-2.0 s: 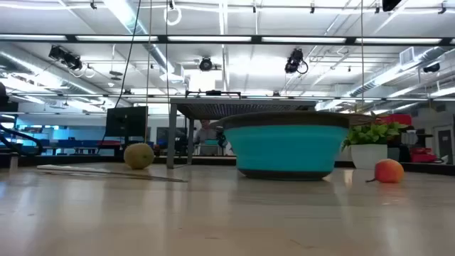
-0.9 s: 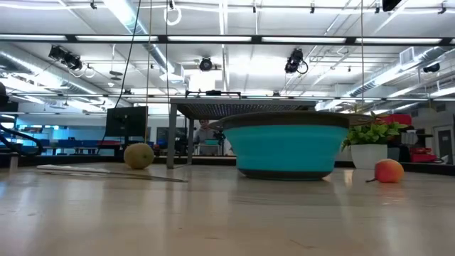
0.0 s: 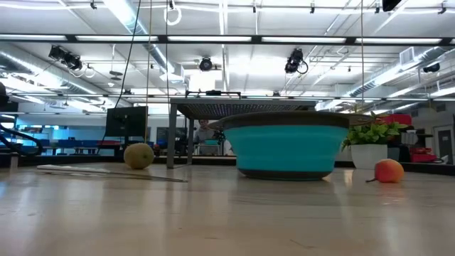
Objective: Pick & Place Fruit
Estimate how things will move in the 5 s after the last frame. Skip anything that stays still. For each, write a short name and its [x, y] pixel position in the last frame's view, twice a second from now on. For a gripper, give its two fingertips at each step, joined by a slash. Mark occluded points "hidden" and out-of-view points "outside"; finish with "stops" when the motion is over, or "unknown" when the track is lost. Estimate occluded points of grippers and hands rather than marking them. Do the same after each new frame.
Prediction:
robot's right gripper: outside outside outside outside outside outside [370, 17]/[370, 17] [375, 37]/[375, 37] [372, 50]/[371, 51] [373, 48]/[366, 60] [369, 47]/[362, 63]

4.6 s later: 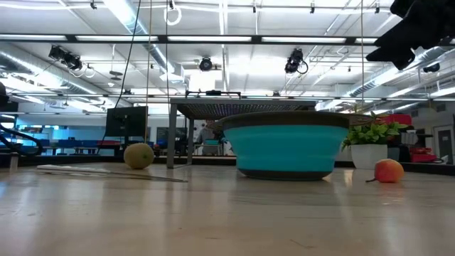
robot's right gripper: [374, 48]/[366, 61] [368, 47]/[361, 64] [367, 65]/[365, 83] [370, 78]/[369, 98] [375, 90]/[374, 111] [377, 91]/[378, 115] [377, 97]/[380, 125] [367, 99]/[372, 129] [358, 102]/[363, 131] [354, 106]/[359, 132] [352, 114]/[356, 131]

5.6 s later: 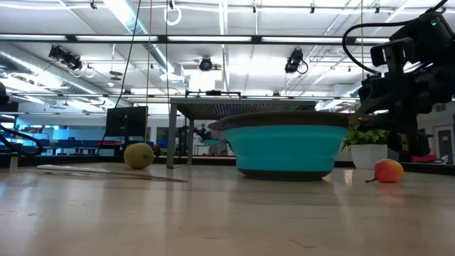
teal collapsible colander: [286, 144] [286, 145] [284, 145] [283, 145] [282, 145] [281, 143] [279, 137] [279, 135] [279, 133] [281, 123] [277, 87]
robot's right gripper: [353, 117]/[356, 129] [353, 119]/[355, 127] [354, 120]/[355, 125] [352, 116]/[353, 120] [351, 116]/[352, 118] [350, 112]/[350, 113] [346, 101]/[346, 102] [343, 92]/[344, 93] [343, 90]/[343, 91] [341, 72]/[341, 72] [343, 43]/[343, 43]

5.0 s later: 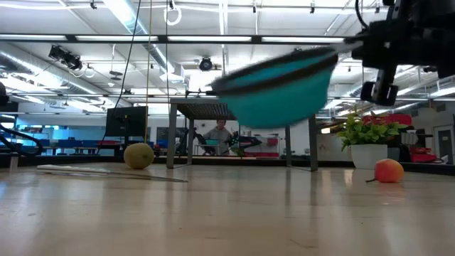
teal collapsible colander: [277, 87] [271, 56] [265, 25] [263, 14] [258, 27] [254, 37] [250, 46] [246, 62] [243, 75] stops
robot's right gripper: [343, 43]/[343, 43] [344, 21]/[344, 21] outside outside outside/[310, 0] outside [291, 21]/[291, 21] [284, 42]/[284, 42] [278, 51]/[278, 51] stops

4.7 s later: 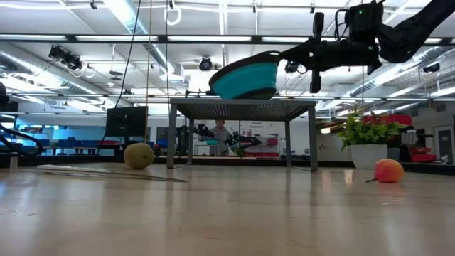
robot's right gripper: [279, 55]/[279, 55] [275, 51]/[275, 51] [272, 55]/[272, 55] [272, 58]/[272, 58] [272, 57]/[272, 60] [272, 57]/[272, 60] [272, 58]/[272, 61] [272, 56]/[273, 67] [272, 65]/[274, 77] [282, 64]/[284, 77] [293, 58]/[296, 71]

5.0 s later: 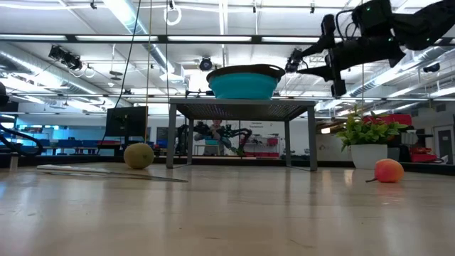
robot's right gripper: [293, 58]/[296, 71] [303, 45]/[305, 58] [309, 32]/[308, 47] [309, 34]/[308, 45] [313, 23]/[311, 35] [319, 10]/[314, 23] outside/[325, 5] outside outside/[349, 5] [377, 3]/[346, 27] [372, 39]/[342, 57]

